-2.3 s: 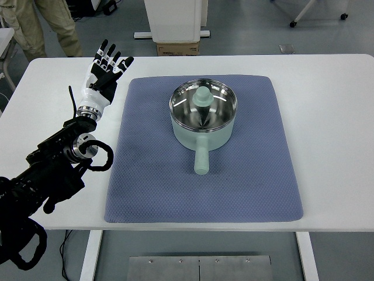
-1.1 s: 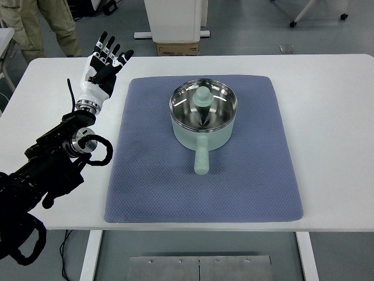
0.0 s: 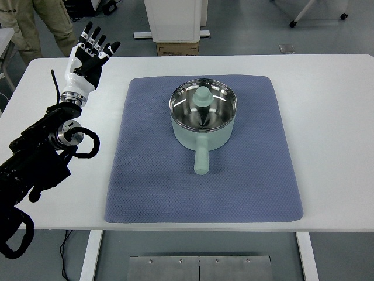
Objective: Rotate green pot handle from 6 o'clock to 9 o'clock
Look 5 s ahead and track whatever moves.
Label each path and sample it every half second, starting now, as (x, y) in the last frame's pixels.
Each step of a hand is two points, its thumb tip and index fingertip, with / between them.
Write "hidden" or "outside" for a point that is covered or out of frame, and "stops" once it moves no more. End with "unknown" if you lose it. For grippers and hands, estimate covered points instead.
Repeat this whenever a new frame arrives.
black and white robot hand: (119, 43)/(91, 23) (124, 18)/(95, 8) (141, 8)/(114, 0) (171, 18)/(152, 0) (190, 27)/(190, 0) (190, 56)/(229, 1) (192, 96)/(261, 20) (193, 130)/(270, 69) (190, 162)/(268, 128) (185, 187)/(263, 177) (169, 183)/(240, 180)

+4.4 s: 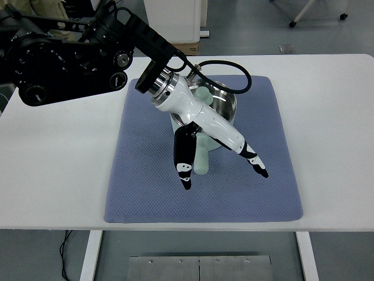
mint green pot with lid: (203, 118) (203, 118) (203, 118) (201, 118) (199, 118) (197, 117) (194, 115) (190, 112) stops
black and white robot hand: (188, 188)/(267, 176) (172, 184)/(244, 179) (157, 180)/(221, 182) (147, 178)/(209, 184) (138, 176)/(196, 185) (127, 172)/(183, 184) (113, 159)/(166, 172) (100, 144)/(152, 155) (94, 135)/(146, 146) (98, 139)/(151, 150) (102, 142)/(155, 154)

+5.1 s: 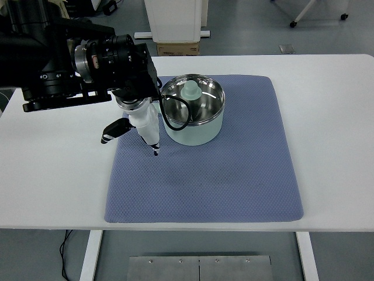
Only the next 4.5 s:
black and white robot hand: (102, 142)/(156, 155) (158, 135)/(223, 132) (209, 110)/(271, 85) (217, 34)/(232, 1) (204, 7)/(202, 0) outside (133, 13)/(103, 7) (119, 38)/(91, 25) (122, 55)/(97, 44) (128, 56)/(105, 47)

